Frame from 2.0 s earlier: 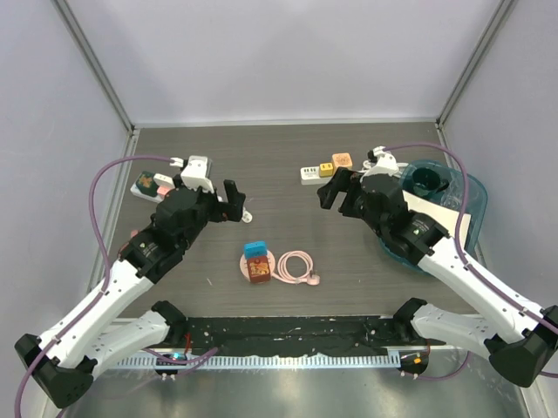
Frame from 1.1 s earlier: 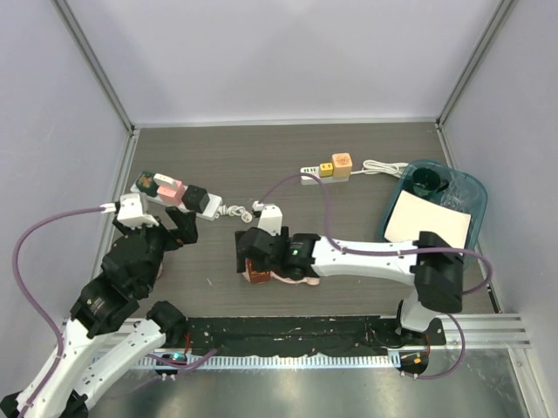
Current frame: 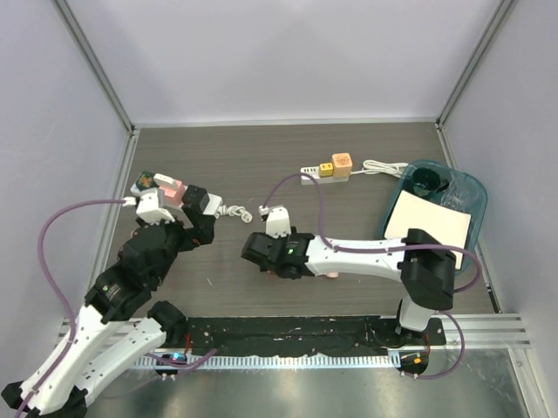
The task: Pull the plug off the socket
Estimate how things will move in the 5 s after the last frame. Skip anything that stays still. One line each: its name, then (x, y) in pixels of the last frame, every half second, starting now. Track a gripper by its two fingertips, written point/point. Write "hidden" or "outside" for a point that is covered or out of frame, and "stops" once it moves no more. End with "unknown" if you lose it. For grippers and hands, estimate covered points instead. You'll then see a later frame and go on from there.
pink round socket: hidden (294, 242) (288, 242) (285, 244) (281, 247) (280, 250) (280, 251) (278, 251) stops
dark red cube plug: hidden (297, 245) (294, 246) (290, 249) (287, 252) (286, 256) (286, 257) (284, 257) stops
blue square plug: hidden (298, 225) (294, 224) (289, 227) (284, 230) (284, 233) (284, 235) (282, 233) stops
robot's left gripper: (184, 221)/(214, 215) (229, 237)/(253, 231) (258, 241)/(278, 237) (258, 240)/(276, 238) (257, 243)/(273, 243) (261, 245)/(270, 244) (264, 246)/(270, 245) (262, 247)/(274, 245) (261, 248)/(271, 246) (265, 247)/(269, 245) (261, 248)/(266, 246)
robot's right gripper: (269, 257)/(289, 253) (293, 243)/(313, 241) (286, 241)/(305, 239) (282, 246)/(299, 243) (282, 248)/(299, 246) (281, 252)/(297, 249) (281, 253)/(298, 251) (280, 252)/(296, 249) (278, 252)/(294, 250) (279, 254)/(295, 252) (272, 255)/(292, 252)

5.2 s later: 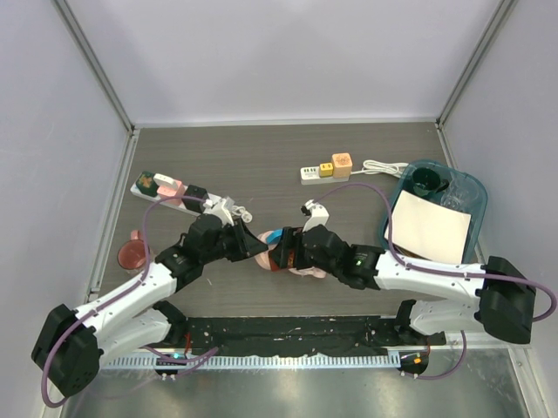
pink round socket: (273, 251) (269, 252) (270, 249) (270, 246) (272, 243) (271, 240) (266, 241) (261, 244) (258, 248) (262, 252) (266, 256)
dark red cube plug: (280, 258) (278, 259) (278, 256) (277, 253) (279, 250) (280, 247) (279, 245) (286, 243) (320, 218) (324, 219) (325, 221)
blue square plug: (278, 236) (275, 238) (275, 234) (275, 231) (276, 228) (275, 225) (271, 225) (268, 229) (267, 233) (271, 238) (276, 242)
robot's left gripper: (260, 247)/(266, 246) (256, 247)/(262, 246) (254, 243)/(260, 242) (260, 243)/(266, 242) (255, 237)/(262, 236) (256, 238)/(262, 236) (253, 236)/(260, 234) (247, 240)/(254, 238) (246, 243)/(253, 242) (250, 249)/(257, 248) (255, 251)/(262, 251)
robot's right gripper: (270, 254)/(291, 252) (269, 257)/(286, 254) (267, 253)/(285, 250) (275, 252)/(292, 250) (270, 246)/(288, 243) (271, 245)/(288, 242) (273, 242)/(290, 239) (273, 241)/(291, 236) (312, 210)/(330, 210) (315, 215)/(331, 218) (315, 217)/(330, 220)

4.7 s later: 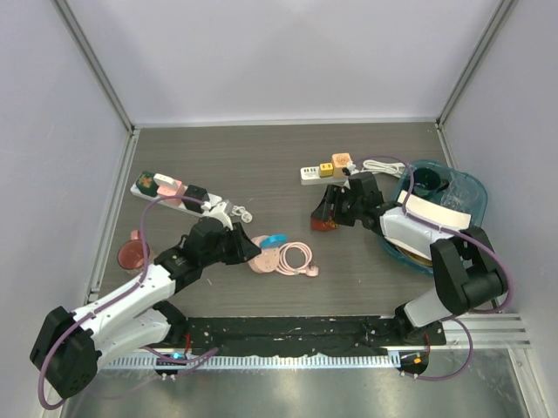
pink round socket: (263, 254) (268, 258) (269, 260) (272, 265) (275, 267) (276, 268) (276, 269) (276, 270) (279, 268) (281, 268) (279, 264)
blue square plug: (274, 240) (278, 244) (280, 246) (284, 252) (286, 254) (286, 255) (286, 256) (286, 258) (290, 257) (293, 257) (298, 244)
robot's left gripper: (252, 250)/(259, 249) (257, 253)/(263, 252) (258, 255)/(265, 254) (262, 259)/(268, 258) (265, 260)/(271, 260) (265, 261)/(271, 261) (266, 263)/(272, 262) (266, 262)/(272, 261) (268, 259)/(275, 258) (271, 259)/(277, 258) (264, 257)/(271, 255)
robot's right gripper: (314, 216)/(329, 219) (315, 211)/(336, 216) (321, 197)/(341, 198) (291, 241)/(303, 226) (288, 269)/(295, 246) (284, 264)/(288, 249) (281, 263)/(285, 249) (282, 261)/(283, 256) (287, 261)/(288, 256) (289, 262)/(291, 256) (286, 252)/(288, 246)

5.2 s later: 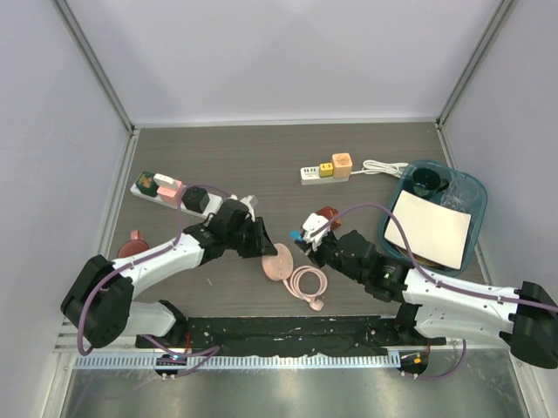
blue square plug: (301, 238) (317, 248) (322, 255) stops
small white power strip: (324, 175) (324, 175) (324, 175) (324, 175) (324, 175) (324, 175) (324, 174) (320, 178) (313, 180) (303, 183) (295, 188)
peach cube plug: (342, 164) (342, 164) (342, 164) (342, 164) (342, 164) (342, 164) (342, 164) (340, 170) (335, 174) (325, 175) (317, 179)
small yellow plug: (326, 169) (326, 169) (326, 169) (326, 169) (326, 169) (326, 169) (326, 169) (323, 174) (317, 178) (309, 181) (304, 187)
robot's left gripper: (267, 252)/(274, 251) (234, 237)/(262, 232) (221, 222)/(251, 225) (217, 221)/(248, 225) (214, 220)/(245, 224) (214, 221)/(244, 225) (214, 221)/(244, 224) (229, 221)/(259, 225) (262, 186)/(289, 189) (267, 191)/(291, 195) (273, 194)/(291, 195)
robot's right gripper: (297, 240)/(300, 235) (310, 249)/(315, 247) (312, 249)/(325, 247) (317, 213)/(338, 212) (334, 163)/(359, 166) (331, 154)/(353, 156) (333, 161)/(351, 161) (332, 166)/(350, 167) (326, 170)/(343, 171) (316, 174)/(331, 173) (311, 178)/(325, 176)

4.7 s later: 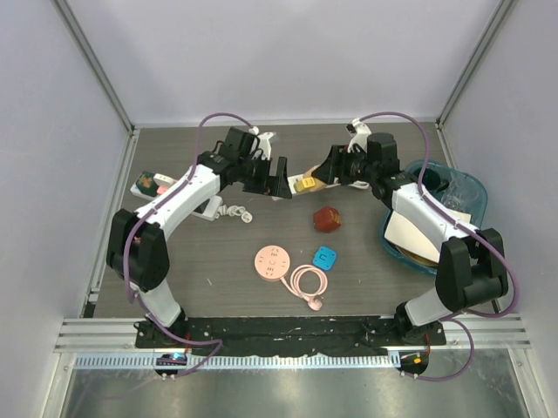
small white power strip: (297, 185) (292, 190) (292, 191) (290, 196) (281, 197) (271, 192) (269, 192) (267, 192) (266, 192) (262, 193) (262, 193)
peach cube plug: (320, 176) (315, 182) (315, 182) (319, 186) (324, 174) (345, 180) (346, 181) (345, 179) (347, 177) (348, 176) (352, 175)
small yellow plug: (305, 184) (303, 191) (303, 191) (301, 198) (293, 199) (285, 192) (282, 192) (281, 192) (280, 192) stops
robot's left gripper: (269, 193)/(291, 196) (280, 193)/(286, 193) (278, 194)/(285, 193) (277, 200)/(284, 199) (269, 201)/(277, 200) (260, 195)/(269, 193) (258, 195)/(267, 194) (257, 196)/(265, 194) stops
robot's right gripper: (313, 174)/(327, 172) (311, 180)/(324, 177) (311, 179)/(324, 176) (316, 185)/(329, 181) (323, 171)/(338, 168) (342, 177)/(359, 179) (342, 174)/(360, 176) (342, 171)/(359, 174) (345, 167)/(360, 172) stops

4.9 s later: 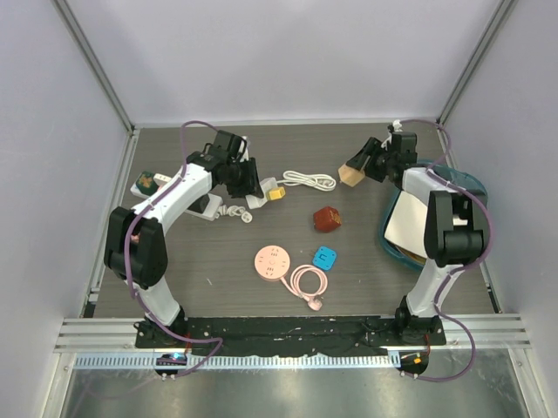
small white power strip: (262, 193) (262, 193) (264, 192) (268, 192) (273, 193) (273, 193) (273, 193) (274, 193) (278, 193) (266, 196) (269, 197)
peach cube plug: (351, 174) (355, 183) (363, 181) hidden (364, 181) (364, 181) (364, 181) (364, 181) (364, 181) (364, 181) hidden
small yellow plug: (276, 193) (276, 193) (279, 192) (282, 193) (285, 195) (285, 194) (284, 194) (285, 194) (289, 193) (313, 177) hidden
robot's left gripper: (253, 197)/(262, 195) (254, 197)/(263, 195) (256, 197)/(265, 195) (259, 196)/(268, 194) (264, 197)/(272, 195) (264, 197)/(272, 194) (263, 197)/(271, 194) (263, 196)/(271, 194) (266, 195)/(274, 193) (255, 198)/(264, 197) (259, 202)/(268, 200)
robot's right gripper: (349, 165)/(361, 172) (349, 170)/(369, 181) (348, 148)/(369, 156) (286, 183)/(304, 179) (283, 195)/(299, 189) (282, 193)/(293, 189) (282, 193)/(290, 190) (284, 193)/(292, 189) (289, 191)/(297, 188) (311, 174)/(320, 172) (344, 195)/(356, 195)

